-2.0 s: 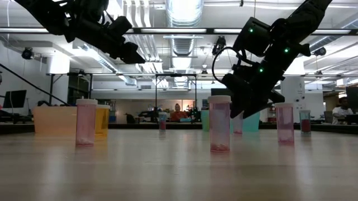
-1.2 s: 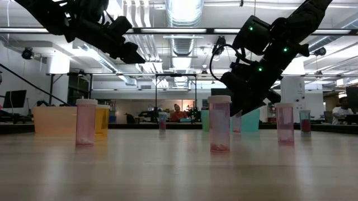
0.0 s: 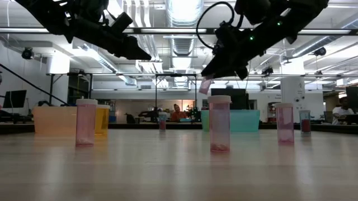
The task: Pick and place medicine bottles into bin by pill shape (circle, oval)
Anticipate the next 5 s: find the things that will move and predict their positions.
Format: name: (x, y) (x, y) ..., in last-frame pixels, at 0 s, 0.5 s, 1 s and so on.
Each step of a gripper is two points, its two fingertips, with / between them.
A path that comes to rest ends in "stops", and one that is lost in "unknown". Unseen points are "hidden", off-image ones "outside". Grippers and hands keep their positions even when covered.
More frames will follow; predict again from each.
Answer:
pink pill bottle with white cap: (206, 83) (176, 80) (149, 82) (157, 79) (150, 64) (150, 62) (150, 62) (150, 63) (148, 64) (143, 66) (132, 66)
robot's left gripper: (145, 57)/(150, 59) (145, 57)/(150, 59) (143, 56)/(149, 58) (145, 71)/(144, 71) (145, 70)/(144, 70) (149, 63)/(148, 62) (154, 68)/(153, 68) (152, 70)/(152, 70) (152, 70)/(152, 70) (145, 71)/(145, 72) (131, 66)/(133, 67)
robot's right gripper: (201, 75)/(204, 77) (171, 73)/(173, 74) (147, 74)/(149, 75) (154, 71)/(156, 72) (148, 56)/(150, 57) (147, 54)/(150, 54) (147, 54)/(150, 55) (148, 56)/(150, 56) (148, 55)/(152, 58) (177, 45)/(182, 49) (211, 51)/(215, 56)

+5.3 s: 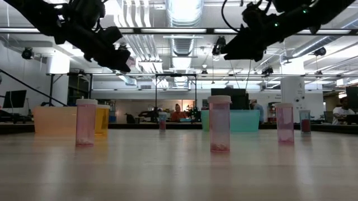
pink pill bottle with white cap: (126, 65) (113, 76) (103, 82) (95, 89) (88, 94) (83, 97) (81, 99) (80, 103) (80, 107) (83, 102) (88, 88)
robot's left gripper: (125, 71)/(128, 72) (113, 81)/(116, 82) (102, 88)/(105, 89) (98, 93)/(101, 94) (85, 100)/(89, 102) (83, 104)/(86, 105) (81, 106)/(84, 107) (76, 104)/(80, 106) (77, 108)/(80, 110) (79, 104)/(83, 105) (91, 89)/(95, 89)
robot's right gripper: (222, 53)/(225, 58) (226, 62)/(228, 65) stops

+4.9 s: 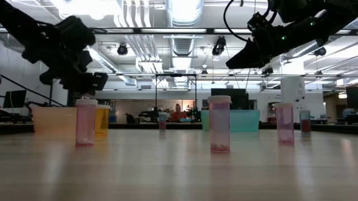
pink pill bottle with white cap: (87, 91) (93, 78) (129, 44) (163, 33) (182, 33) (198, 31) (200, 33) (200, 37) (200, 38) (200, 40) (200, 42)
robot's left gripper: (89, 92)/(93, 93) (94, 84)/(98, 84) (135, 48)/(136, 45) (171, 39)/(171, 37) (201, 40)/(201, 38) (204, 38)/(204, 36) (206, 42)/(206, 40) (206, 43)/(206, 41) (206, 43)/(206, 41) (205, 49)/(206, 43) (205, 50)/(206, 44)
robot's right gripper: (226, 64)/(228, 67) (227, 65)/(228, 67) (224, 55)/(224, 60) (213, 31)/(212, 37) (205, 26)/(205, 33) (202, 25)/(202, 32) (197, 27)/(198, 34) (193, 35)/(193, 38) (193, 35)/(194, 37) (193, 37)/(194, 39) (194, 38)/(194, 41)

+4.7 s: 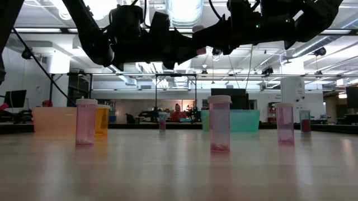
pink pill bottle with white cap: (200, 40) (200, 42) (216, 50) (232, 60) (246, 68) (255, 61) (258, 57) (260, 51) (261, 46) stops
robot's left gripper: (205, 50)/(206, 44) (204, 54)/(207, 45) (204, 60)/(206, 51) (205, 55)/(208, 44) (224, 37)/(224, 34) (237, 34)/(233, 34) (252, 37)/(248, 43) (254, 38)/(250, 43) (253, 37)/(251, 40) (254, 33)/(252, 35) (254, 32)/(252, 35)
robot's right gripper: (194, 37)/(194, 40) (194, 39)/(194, 42) (202, 48)/(203, 50) (233, 72)/(233, 72) (241, 63)/(238, 67) (248, 56)/(245, 63) (250, 50)/(247, 57) (251, 43)/(248, 51) (253, 41)/(250, 49) (255, 43)/(251, 51) (252, 41)/(248, 49)

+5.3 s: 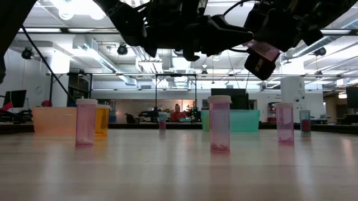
pink pill bottle with white cap: (261, 47) (260, 49) (258, 51) (252, 56) (246, 60) (237, 69) (218, 79) (191, 95) (176, 117) (175, 119) (174, 121)
robot's left gripper: (254, 32)/(252, 35) (253, 33)/(252, 34) (253, 34)/(252, 35) (252, 39)/(251, 39) (250, 36)/(249, 37) (226, 43)/(223, 45) (203, 49)/(201, 50) (185, 51)/(183, 51) (174, 48)/(173, 48) (172, 46)/(171, 46) (173, 44)/(172, 44)
robot's right gripper: (252, 41)/(248, 49) (252, 41)/(248, 49) (251, 41)/(245, 52) (249, 47)/(245, 55) (245, 47)/(242, 54) (231, 64)/(230, 68) (216, 72)/(216, 75) (184, 94)/(185, 95) (170, 114)/(172, 114) (171, 114)/(173, 114) (172, 108)/(175, 110)

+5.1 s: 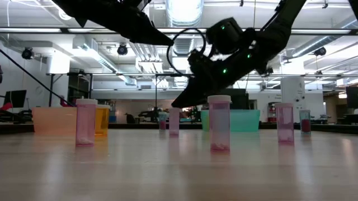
pink pill bottle with white cap: (174, 122) (174, 122) (174, 122) (174, 122) (174, 122) (174, 122) (174, 122) (171, 114) (163, 96) (133, 95) (103, 94)
robot's left gripper: (173, 45)/(172, 44) (173, 50)/(173, 49) (189, 71)/(191, 69) (178, 101)/(179, 101) (175, 108)/(175, 112) (175, 113)/(176, 116) (176, 112)/(176, 115) (176, 112)/(176, 114) (163, 88)/(164, 90) (113, 74)/(117, 76) (98, 79)/(102, 81)
robot's right gripper: (175, 103)/(178, 105) (210, 74)/(210, 76) (243, 42)/(240, 45) (254, 33)/(251, 37) stops

